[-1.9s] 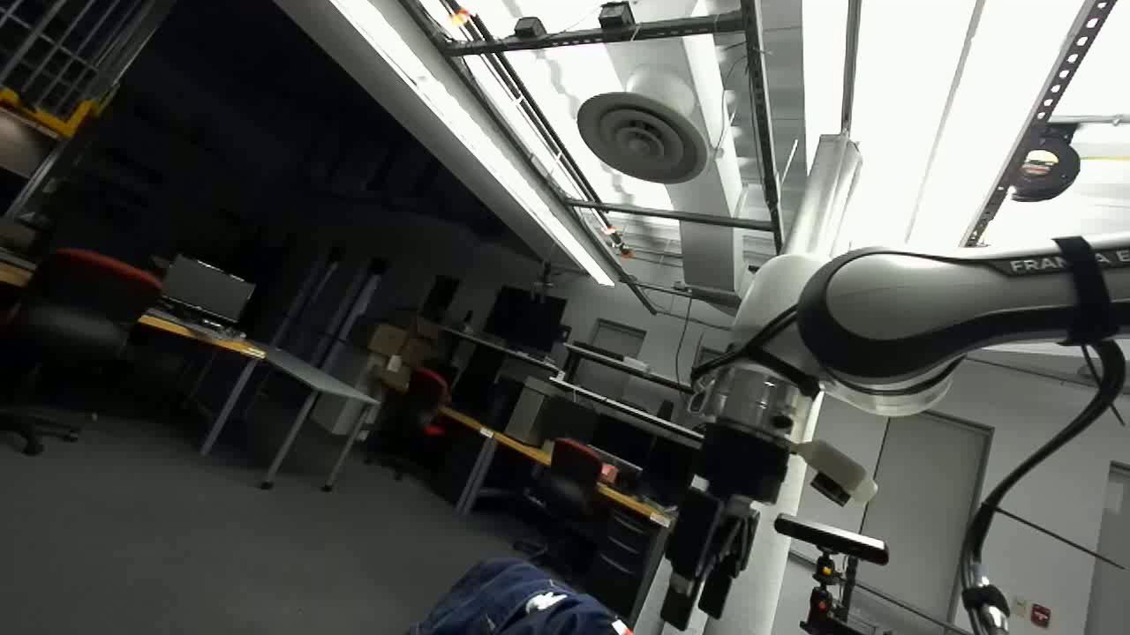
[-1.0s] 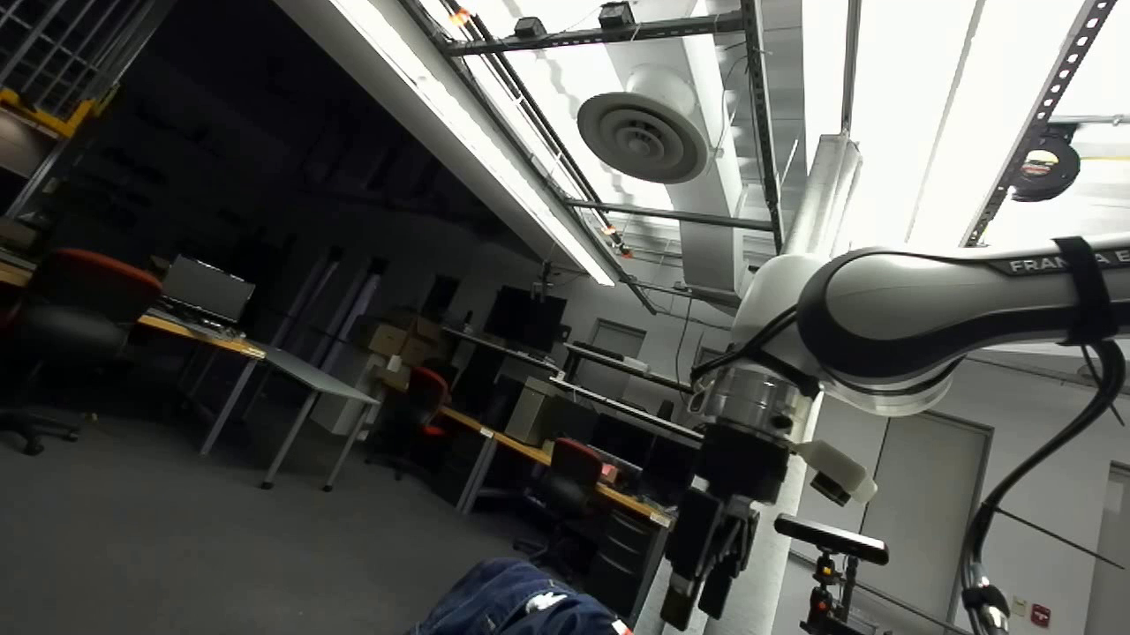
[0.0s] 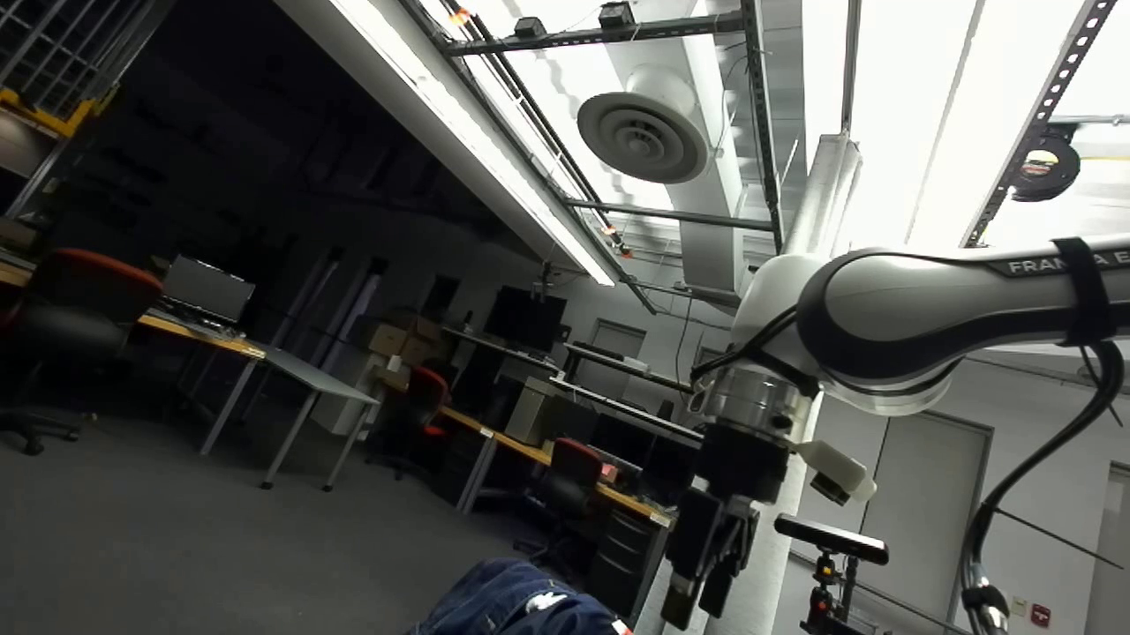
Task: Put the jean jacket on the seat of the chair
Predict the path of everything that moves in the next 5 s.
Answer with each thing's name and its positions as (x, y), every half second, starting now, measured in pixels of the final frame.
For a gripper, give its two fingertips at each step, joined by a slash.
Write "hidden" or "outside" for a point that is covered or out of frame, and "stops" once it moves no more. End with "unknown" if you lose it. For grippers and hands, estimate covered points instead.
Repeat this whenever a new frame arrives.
gripper: (708, 609)/(675, 621) (689, 572)/(655, 589) (624, 535)/(595, 558) (616, 530)/(588, 554) (601, 536)/(579, 566) (573, 554)/(568, 589) (555, 566)/(557, 605) (545, 566)/(554, 613) (544, 599)/outside (546, 619)/outside (549, 629)/outside

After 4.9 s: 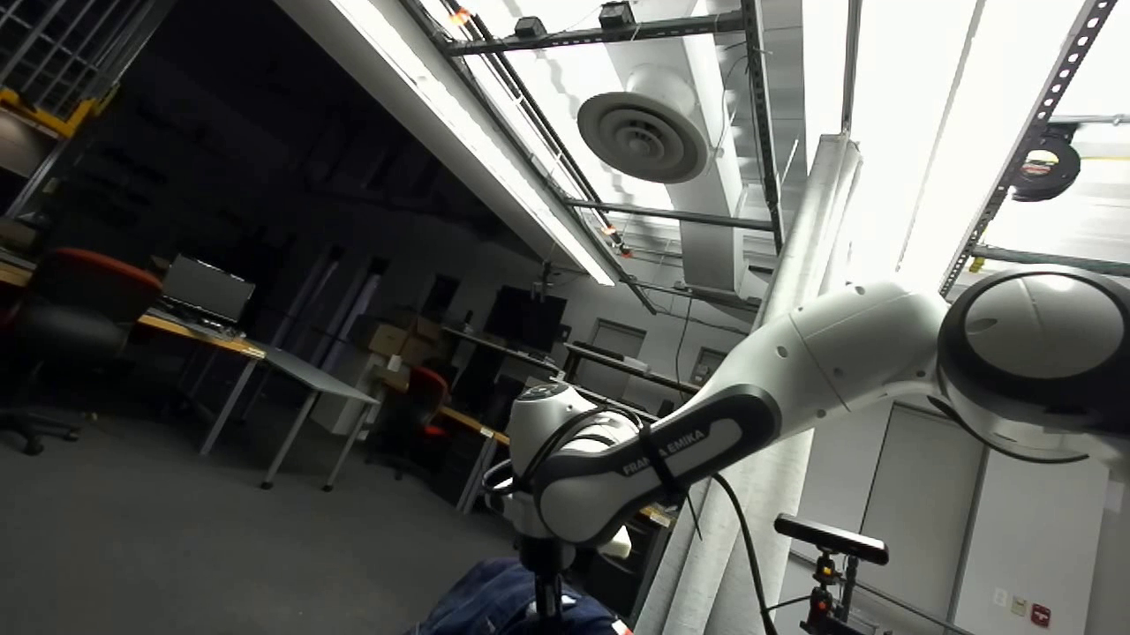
blue jean jacket: (519, 607) (520, 603) (540, 573) (554, 542) (494, 495) (431, 452) (380, 432) (405, 481) (426, 521) (434, 553) hidden
gripper: (549, 629)/outside (553, 608)/(553, 611) (581, 516)/(581, 518) (585, 401)/(584, 402) (573, 297)/(571, 297) (563, 197)/(561, 195) (557, 147)/(555, 145) (515, 250)/(513, 248) (499, 343)/(498, 342) (495, 430)/(492, 430) (484, 548)/(482, 548)

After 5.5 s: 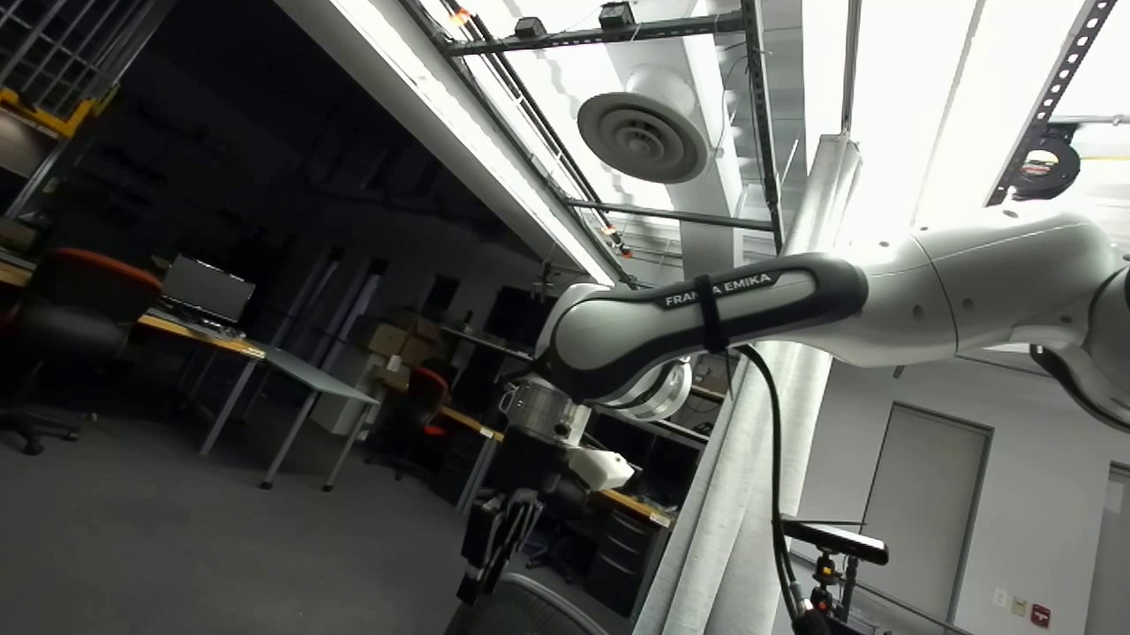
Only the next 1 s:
gripper: (486, 589)/(469, 598) (518, 582)/(484, 605) (524, 587)/(489, 611)

